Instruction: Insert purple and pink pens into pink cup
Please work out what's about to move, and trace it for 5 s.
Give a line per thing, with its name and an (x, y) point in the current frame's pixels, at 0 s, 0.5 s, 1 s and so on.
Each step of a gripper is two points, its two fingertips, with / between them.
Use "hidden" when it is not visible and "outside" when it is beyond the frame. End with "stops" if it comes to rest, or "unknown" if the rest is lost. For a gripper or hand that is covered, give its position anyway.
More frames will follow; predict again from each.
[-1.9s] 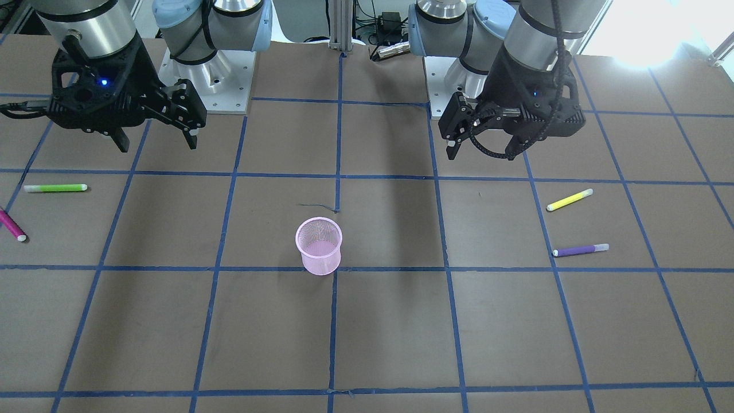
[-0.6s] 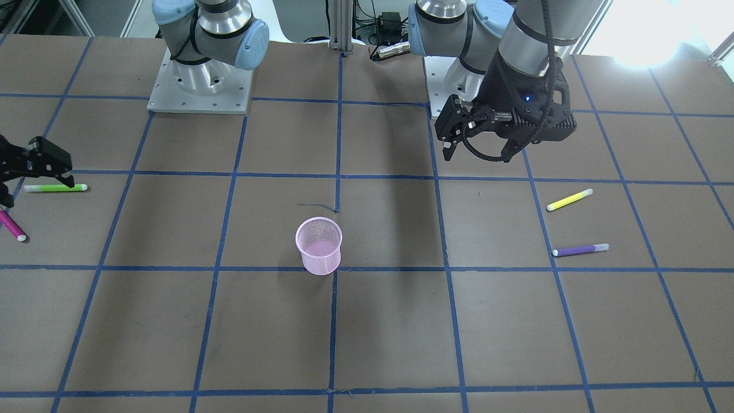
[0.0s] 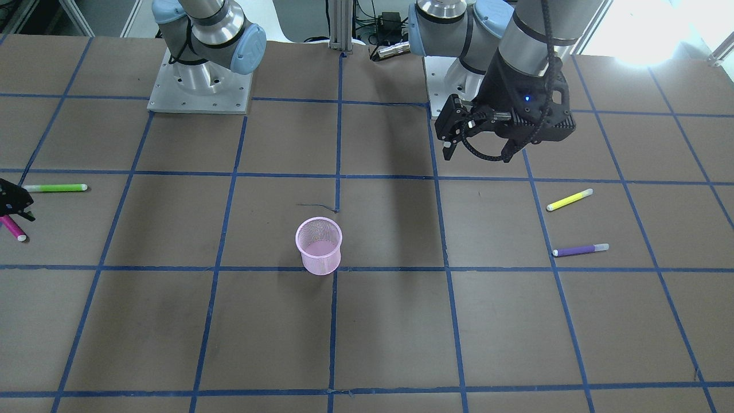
pink pen: (10, 224) (10, 224) (10, 224) (10, 224) (10, 225) (11, 226) (43, 234) (74, 241) (176, 231) (293, 218) (311, 227)
robot's left gripper: (501, 160)/(448, 158) (501, 164)/(447, 158) (505, 182)/(460, 155) (537, 206)/(514, 168) (567, 230)/(557, 192) (573, 252)/(564, 215) (571, 258)/(555, 222) (570, 261)/(554, 226) (568, 266)/(552, 231) (567, 265)/(556, 240) (562, 257)/(560, 251)
robot's right gripper: (30, 216)/outside (3, 220)/outside (16, 225)/outside (28, 219)/outside (31, 219)/(3, 244) (22, 231)/(12, 239) (10, 238)/(2, 244) (80, 251)/(71, 257) (217, 233)/(208, 240) (314, 225)/(306, 230) (326, 252)/(317, 257)

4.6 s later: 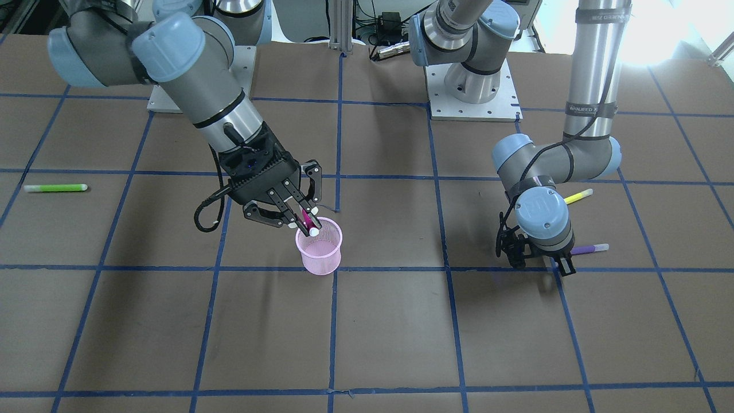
pink pen: (305, 217) (312, 228) (319, 239) (320, 242) stops
purple pen: (580, 250) (582, 252) (583, 254) (536, 255) (476, 255) (417, 254) (385, 246) (352, 239) (320, 231) (318, 240) (317, 249)
robot's left gripper: (566, 263)/(557, 242) (562, 256)/(560, 252) (564, 258)/(562, 254) (548, 273)/(547, 269) (489, 283)/(486, 279) (416, 257)/(413, 253) (377, 230)/(374, 225) (332, 224)/(329, 219) (313, 235)/(310, 231) (319, 251)/(302, 230) (334, 257)/(300, 220)
robot's right gripper: (317, 227)/(308, 233) (326, 254)/(317, 260) (330, 253)/(322, 258) (330, 242)/(322, 248) (328, 241)/(320, 246) (330, 242)/(316, 251) (328, 236)/(286, 260) (306, 243)/(260, 266) (233, 218)/(183, 238) (208, 191)/(156, 206) (197, 181)/(142, 192)

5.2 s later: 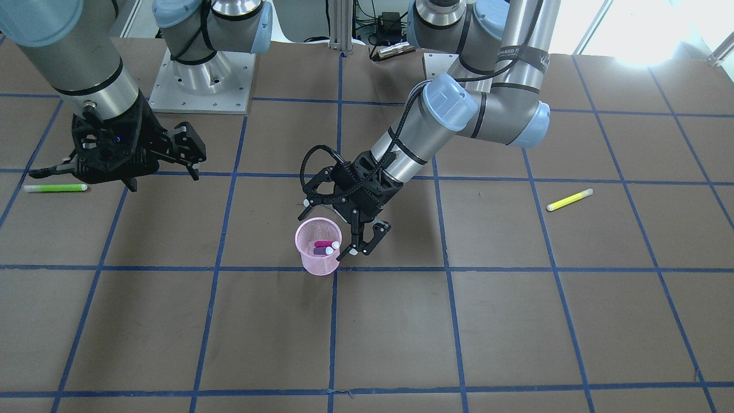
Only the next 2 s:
robot's left gripper: (337, 258)/(302, 222) (369, 251)/(327, 218) (441, 176)/(392, 154) (513, 149)/(459, 140) (524, 158)/(469, 155)
robot's right gripper: (195, 177)/(139, 187) (203, 176)/(146, 186) (219, 162)/(161, 170) (199, 161)/(139, 164) (199, 166)/(138, 170)

